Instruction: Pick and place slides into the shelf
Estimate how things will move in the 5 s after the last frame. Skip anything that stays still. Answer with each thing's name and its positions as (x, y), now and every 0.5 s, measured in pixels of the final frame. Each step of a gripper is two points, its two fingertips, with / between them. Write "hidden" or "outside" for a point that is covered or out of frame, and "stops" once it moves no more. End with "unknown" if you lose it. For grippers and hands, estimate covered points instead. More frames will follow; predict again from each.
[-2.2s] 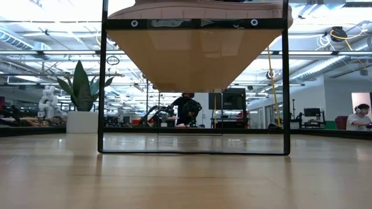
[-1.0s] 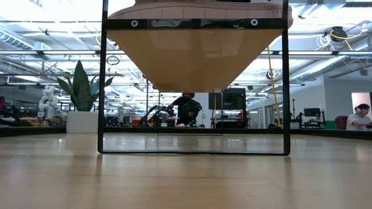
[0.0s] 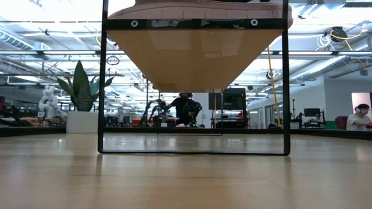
pink slide sandal: (199, 12) (200, 10) (200, 10) (200, 12) (200, 12) (200, 12) (200, 12) (198, 15) (194, 18) stops
robot's right gripper: (177, 13)/(178, 13) (181, 19)/(182, 19) (181, 16)/(181, 17) (181, 8)/(181, 8) outside outside (198, 17)/(198, 17) (197, 35)/(197, 35) (192, 27)/(192, 27) (193, 9)/(193, 9) (194, 21)/(194, 21)

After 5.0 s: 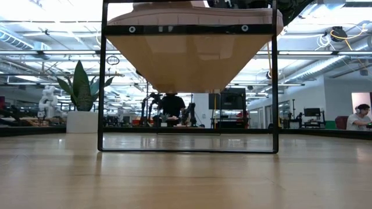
robot's left gripper: outside outside outside outside outside outside outside outside outside (138, 0)/outside (135, 35)/(139, 31)
robot's right gripper: (194, 21)/(194, 21) (194, 25)/(194, 25) (193, 21)/(193, 21) (190, 12)/(190, 12) (183, 19)/(183, 19) (185, 25)/(185, 25) (183, 23)/(184, 24) (185, 16)/(186, 23) (186, 9)/(187, 15) (187, 4)/(187, 11) (191, 6)/(190, 12)

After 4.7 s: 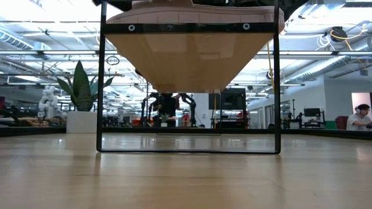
wooden shelf with black metal frame: (189, 67) (189, 67) (189, 67) (193, 67) (200, 67) (200, 67) (200, 67) (202, 67) (211, 67) (214, 67) (215, 66)
pink slide sandal: (195, 16) (195, 16) (195, 16) (199, 16) (206, 16) (206, 16) (207, 16) (209, 15) (217, 15) (220, 15) (221, 13)
pink slide sandal: hidden hidden hidden hidden (185, 36) (185, 36) (186, 35) (189, 33) (197, 31) (200, 31) (200, 29)
robot's left gripper: (140, 19)/(143, 17) (137, 36)/(141, 31) (140, 32)/(145, 27) (144, 45)/(149, 40) (150, 35)/(154, 28) (150, 41)/(154, 34) (157, 32)/(161, 25) (159, 33)/(163, 25) (163, 25)/(163, 24) (168, 19)/(168, 19) (166, 13)/(166, 13)
robot's right gripper: (188, 5)/(187, 11) (193, 0)/(192, 6) outside/(194, 2) outside/(194, 0) outside/(194, 3) stops

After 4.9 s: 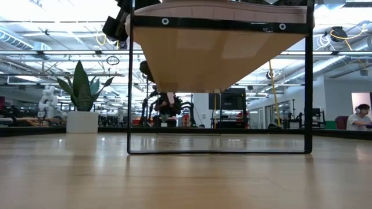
wooden shelf with black metal frame: (215, 66) (216, 66) (227, 65) (231, 65) (233, 64) stops
pink slide sandal: (221, 13) (221, 12) (231, 12) (234, 12) (235, 9) stops
pink slide sandal: (200, 30) (199, 28) (206, 27) (209, 26) (208, 24) (206, 21) stops
robot's left gripper: (166, 14)/(166, 14) (164, 16)/(164, 16) (169, 21)/(169, 21) (171, 16)/(171, 16) (173, 4)/(173, 4) (168, 7)/(168, 7) (164, 18)/(165, 17) (165, 21)/(166, 21) (164, 27)/(169, 19) (163, 28)/(174, 7) (155, 7)/outside

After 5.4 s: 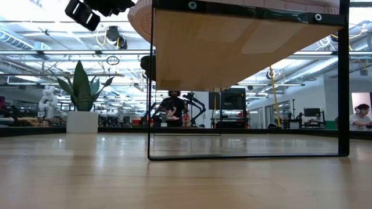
wooden shelf with black metal frame: (236, 63) (236, 63) (236, 63) (237, 63) (239, 63) (243, 63) (249, 64) (249, 64) (252, 64) (259, 64) (261, 64)
pink slide sandal: (235, 6) (235, 6) (235, 6) (236, 6) (238, 7) (244, 8) (251, 10) (251, 10) (256, 10) (264, 11) (267, 10)
pink slide sandal: (204, 21) (202, 23) (204, 21) (204, 21) (206, 21) (209, 22) (215, 23) (215, 23) (216, 26) (220, 28) (220, 26)
black slide sandal: (189, 66) (189, 66) (189, 66) (189, 66) (190, 66) (191, 66) (194, 66) (194, 66) (196, 66) (200, 66) (201, 65)
robot's left gripper: (134, 5)/outside (135, 21)/outside (135, 9)/outside (123, 15)/outside (131, 24)/(145, 4) (136, 29)/(150, 10) (146, 29)/(159, 9) (137, 32)/(152, 12) (148, 33)/(150, 29) (158, 29)/(159, 28) (156, 29)/(157, 28)

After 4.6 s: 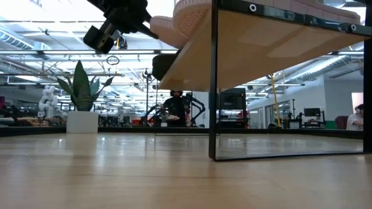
pink slide sandal: (221, 29) (220, 26) (225, 35) (230, 37) stops
robot's left gripper: (158, 32)/(159, 31) (155, 27)/(155, 26) (162, 44)/(162, 44) (170, 45)/(171, 43) (165, 50)/(170, 42) (163, 57)/(175, 39) (156, 67)/(171, 48) (131, 50)/(143, 34) (112, 49)/(123, 35) (107, 55)/(118, 43) (108, 52)/(118, 39)
robot's right gripper: outside/(193, 5) outside/(193, 5) outside/(193, 5) outside/(192, 6) outside/(193, 6) outside/(192, 6) outside/(192, 6) (196, 8)/(195, 13) (217, 16)/(215, 22) outside outside

